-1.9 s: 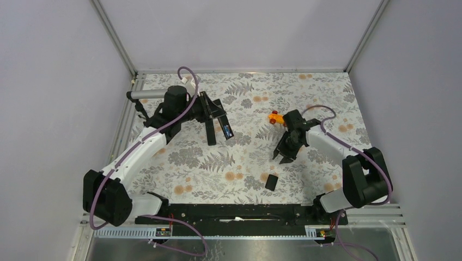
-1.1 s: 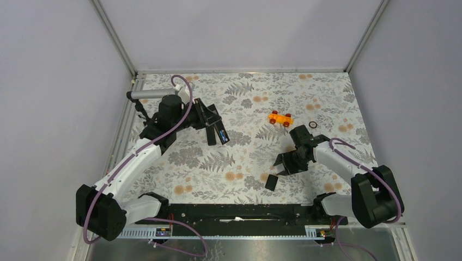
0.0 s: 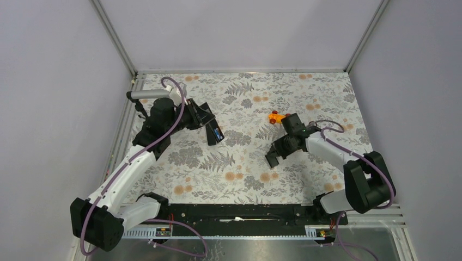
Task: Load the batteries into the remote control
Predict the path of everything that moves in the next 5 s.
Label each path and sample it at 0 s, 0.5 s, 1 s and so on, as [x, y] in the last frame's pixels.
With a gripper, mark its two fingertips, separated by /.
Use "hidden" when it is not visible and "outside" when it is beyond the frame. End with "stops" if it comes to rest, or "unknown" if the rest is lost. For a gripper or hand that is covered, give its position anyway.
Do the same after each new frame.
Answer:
black remote control with batteries: [212, 122] [209, 120] [209, 119] [209, 118] [209, 118] [209, 118] stops
small black battery cover: [272, 160] [251, 132] [247, 134] [247, 139] [249, 144] [252, 147] stops
robot's left gripper: [212, 116]/[214, 115] [208, 114]/[210, 114] [208, 111]/[209, 111] [208, 112]/[210, 112] [208, 112]/[210, 111] [208, 112]/[210, 111] [208, 111]/[210, 110] [208, 110]/[210, 110] [206, 109]/[208, 108] stops
robot's right gripper: [269, 153]/[269, 153] [249, 128]/[249, 128] [245, 128]/[245, 128] [247, 135]/[247, 135] [251, 139]/[251, 139] [256, 145]/[257, 150] [263, 140]/[273, 147] [265, 141]/[279, 142] [255, 151]/[268, 145] [256, 152]/[266, 146] [255, 152]/[262, 148]

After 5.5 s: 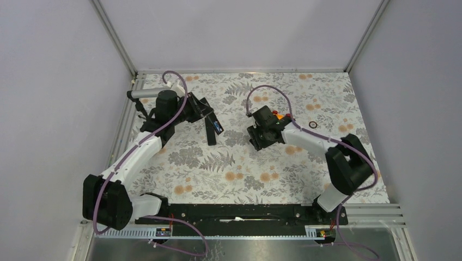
black remote control with batteries: [212, 116] [217, 114] [222, 112] [230, 113] [237, 113] [244, 113] stops
small black battery cover: [255, 143] [249, 138] [243, 132] [246, 129] [250, 127] [253, 124] [252, 125] [251, 127] [249, 128] [247, 127] [248, 132]
silver microphone on black stand: [152, 94] [158, 95] [164, 96] stops
robot's left gripper: [211, 110]/[213, 109] [232, 118]/[234, 117] [222, 106]/[223, 106] [222, 102]/[225, 102] [241, 106]/[243, 106] stops
robot's right gripper: [256, 147]/[264, 144] [250, 140]/[258, 138] [244, 138]/[251, 136] [242, 130]/[250, 129] [251, 129]/[259, 127] [252, 129]/[260, 127] [250, 131]/[258, 128] [248, 131]/[256, 129] [247, 131]/[255, 129] stops

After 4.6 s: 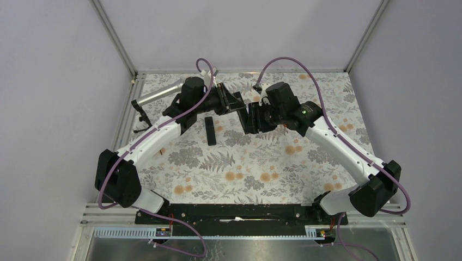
black remote control with batteries: [243, 112] [242, 114] [241, 115] [243, 121] [248, 130] [250, 133] [249, 132] [244, 130] [239, 128] [237, 127] [230, 130]
small black battery cover: [247, 127] [248, 133] [250, 139] [252, 144] [255, 151] [286, 157] [330, 169] [332, 170] [332, 170] [330, 169] [309, 163]
robot's left gripper: [245, 106]/[246, 106] [244, 106]/[245, 105] [243, 109]/[244, 108] [245, 114]/[246, 113] [251, 125]/[252, 124] [259, 125]/[260, 123] [252, 128]/[253, 127] [246, 126]/[248, 125] [241, 124]/[243, 123] [239, 122]/[241, 121] [232, 124]/[234, 123]
robot's right gripper: [245, 130]/[253, 128] [245, 129]/[254, 127] [246, 130]/[253, 129] [248, 134]/[255, 133] [251, 140]/[257, 140] [260, 146]/[265, 147] [270, 143]/[280, 146] [312, 138]/[327, 150] [328, 153]/[340, 168] [326, 155]/[338, 171] [317, 158]/[322, 166]

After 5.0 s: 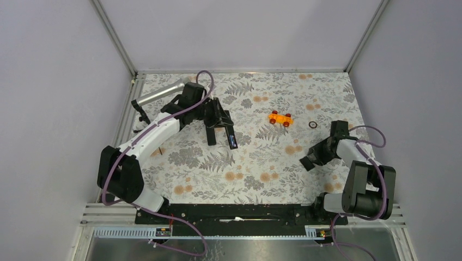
black remote control with batteries: [230, 130] [224, 130] [219, 126] [217, 124] [213, 118] [211, 110] [211, 108] [209, 107] [208, 106] [207, 105] [204, 104]
small black battery cover: [308, 163] [294, 167] [294, 167] [286, 168] [268, 165] [268, 165] [268, 165] [268, 165] hidden hidden [235, 160]
robot's left gripper: [231, 125]/[233, 124] [225, 124]/[226, 123] [219, 121]/[221, 120] [217, 119]/[219, 118] [213, 109]/[215, 109] [212, 101]/[213, 101] [212, 101]/[213, 101] [210, 100]/[212, 100] [209, 99]/[210, 99] [208, 99]/[209, 99] [203, 98]/[205, 98]
robot's right gripper: [308, 156]/[313, 163] [286, 151]/[293, 158] [301, 157]/[311, 165] [292, 168]/[294, 171] [277, 143]/[283, 149] [258, 165]/[267, 163] [266, 171]/[273, 164] [270, 173]/[274, 165] [269, 171]/[271, 166] [266, 169]/[266, 169] [239, 163]/[239, 163]

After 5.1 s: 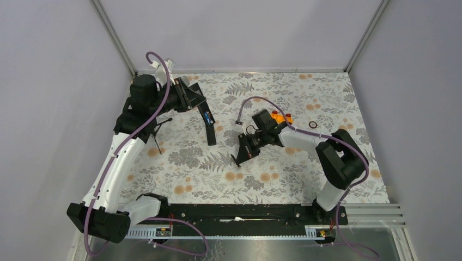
black remote control with batteries: [203, 104] [203, 103] [202, 103] [202, 103] [201, 102] [197, 102] [193, 101] [192, 101] [193, 101] [206, 102] [238, 107]
small black battery cover: [235, 160] [237, 164] [240, 161] [242, 158] [244, 156] [244, 156] [244, 156] [244, 156] [244, 156] [250, 147] [266, 121]
robot's left gripper: [203, 98]/[205, 97] [203, 97]/[204, 97] [203, 97]/[204, 97] [203, 97]/[204, 97] [201, 96]/[202, 96] [194, 93]/[196, 93] [191, 94]/[193, 93] [191, 94]/[193, 93] [193, 94]/[195, 93] [202, 94]/[204, 93] [244, 100]/[246, 99]
robot's right gripper: [236, 163]/[236, 163] [238, 165]/[238, 165] [244, 159]/[244, 159] [252, 146]/[258, 147] [252, 144]/[266, 148] [240, 160]/[253, 154] [246, 162]/[256, 156] [244, 164]/[252, 157] [245, 161]/[253, 155] [250, 157]/[257, 153] [266, 125]/[275, 123]

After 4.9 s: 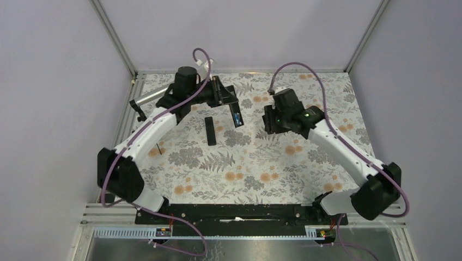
black remote control with batteries: [235, 107] [247, 107] [257, 107] [256, 109] [256, 111] [256, 111] [255, 111] stops
robot's left gripper: [236, 100]/[237, 99] [255, 99]/[256, 98] [258, 101]/[259, 100] [258, 103]/[259, 101] [257, 105]/[258, 104] [257, 105]/[258, 104] [257, 105]/[258, 104] [256, 106]/[258, 105] [256, 107]/[257, 106] stops
robot's right gripper: [266, 129]/[275, 128] [262, 125]/[270, 124] [260, 126]/[268, 125] [258, 128]/[266, 127] [258, 129]/[265, 128] [257, 130]/[264, 128] [256, 129]/[264, 128] [256, 130]/[264, 129] [255, 131]/[264, 129] [254, 131]/[264, 129] [251, 127]/[260, 126]

